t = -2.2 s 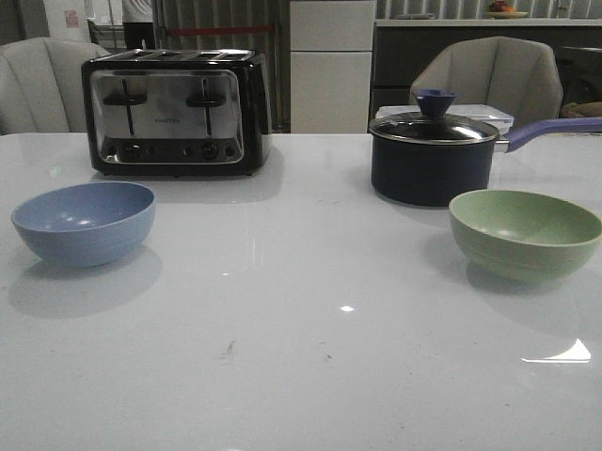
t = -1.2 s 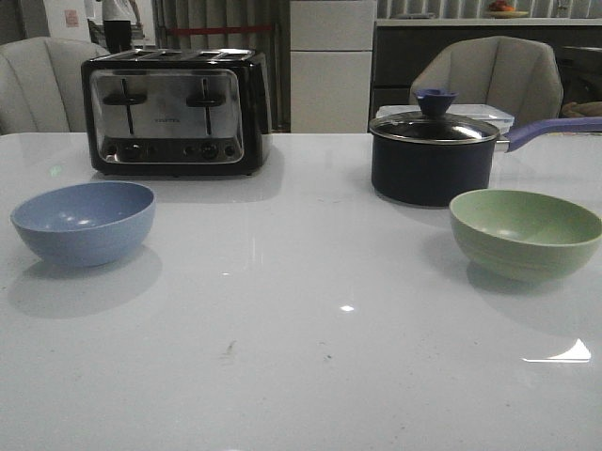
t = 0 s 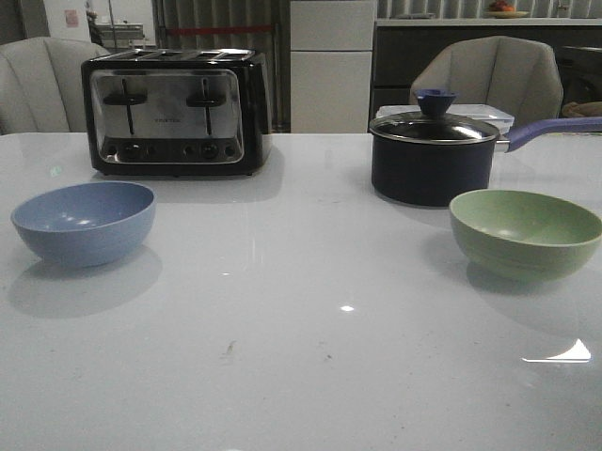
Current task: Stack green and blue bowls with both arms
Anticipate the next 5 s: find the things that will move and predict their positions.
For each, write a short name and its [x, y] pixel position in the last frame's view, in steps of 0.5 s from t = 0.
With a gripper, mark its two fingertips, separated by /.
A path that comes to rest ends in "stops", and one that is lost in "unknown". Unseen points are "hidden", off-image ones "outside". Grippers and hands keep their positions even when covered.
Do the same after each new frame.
green bowl: [525, 235] [525, 235] [525, 235] [523, 217] [521, 200] [372, 240] [299, 266] [292, 277] [286, 287] stops
robot's left gripper: outside outside outside outside outside outside outside outside outside outside outside/[36, 196]
robot's right gripper: outside outside outside [561, 239]/outside [575, 223]/[596, 225] [396, 198]/[414, 197] [338, 278]/[358, 275] [334, 181]/[369, 178] [464, 115]/[505, 108] [560, 106]/[600, 97] [568, 115]/outside

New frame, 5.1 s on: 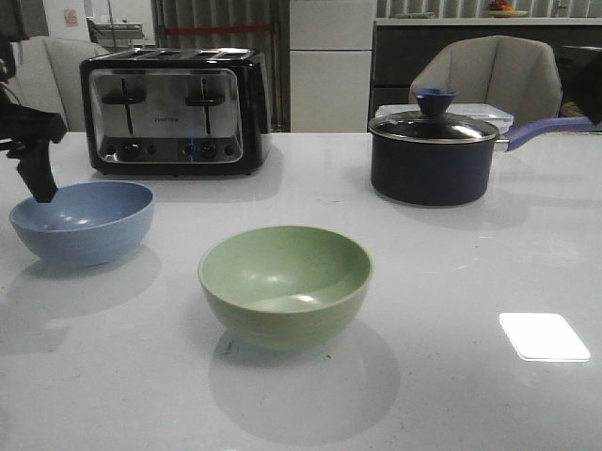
blue bowl: [84, 224] [136, 198] [188, 172] [240, 146] [266, 212] [287, 265] stops
robot's left gripper: outside/[44, 204] [25, 223]/[39, 222] [42, 162]/[54, 162] [178, 122]/[189, 123] [231, 194]/[242, 196] [226, 235]/[252, 241] [209, 102]/[250, 108] [38, 43]/[68, 63] outside outside outside
robot's right gripper: [568, 115]/outside [568, 115]/outside [569, 116]/outside [569, 116]/outside [569, 116]/outside [569, 116]/outside [571, 117]/outside outside outside outside outside

